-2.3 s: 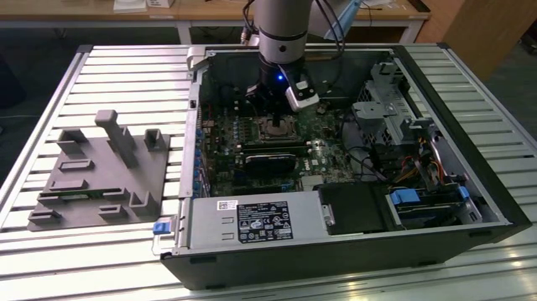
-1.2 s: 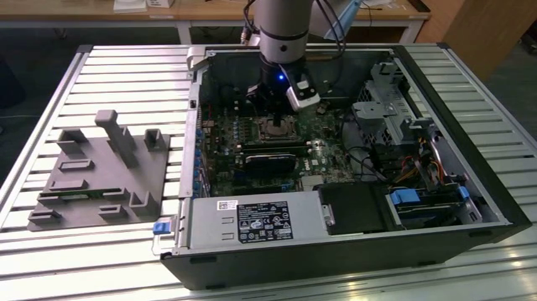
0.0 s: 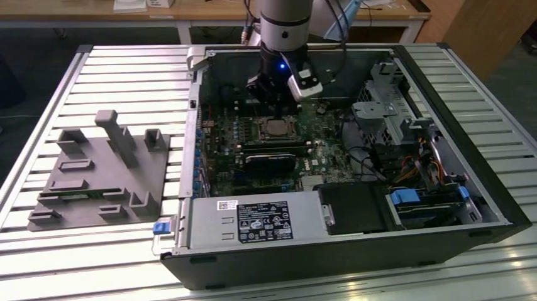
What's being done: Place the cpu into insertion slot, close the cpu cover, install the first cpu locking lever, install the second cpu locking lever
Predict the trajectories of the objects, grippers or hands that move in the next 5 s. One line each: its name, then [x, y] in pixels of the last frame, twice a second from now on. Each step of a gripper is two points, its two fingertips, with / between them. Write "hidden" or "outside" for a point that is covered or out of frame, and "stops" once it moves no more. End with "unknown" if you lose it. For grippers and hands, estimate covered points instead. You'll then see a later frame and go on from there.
gripper: [278, 122]/[278, 122] [278, 119]/[278, 119] [279, 117]/[278, 117] [278, 117]/[278, 117] [274, 117]/[274, 117] [267, 117]/[267, 117] [261, 118]/[261, 118] [255, 118]/[255, 118] [251, 119]/[250, 119] [248, 117]/[248, 117] [246, 112]/[246, 112]

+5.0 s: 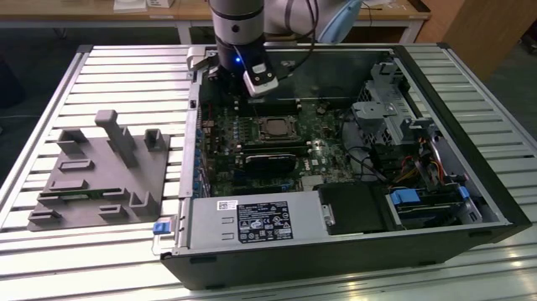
metal CPU locking lever: [254, 106] [254, 106] [255, 106] [255, 106] [260, 107] [264, 108] [269, 109] stops
gripper: [246, 112]/[246, 112] [245, 106]/[245, 106] [245, 104]/[244, 104] [246, 103]/[246, 103] [250, 103]/[249, 103] [255, 103]/[255, 103] [261, 103]/[261, 103] [266, 103]/[266, 103] [270, 103]/[270, 103] stops

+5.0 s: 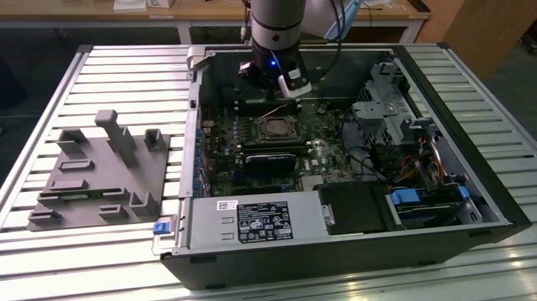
gripper: [271, 103]/[270, 103] [272, 104]/[272, 104] [274, 105]/[274, 105] [276, 107]/[275, 107] [277, 109]/[277, 109] [278, 111]/[277, 111] stops

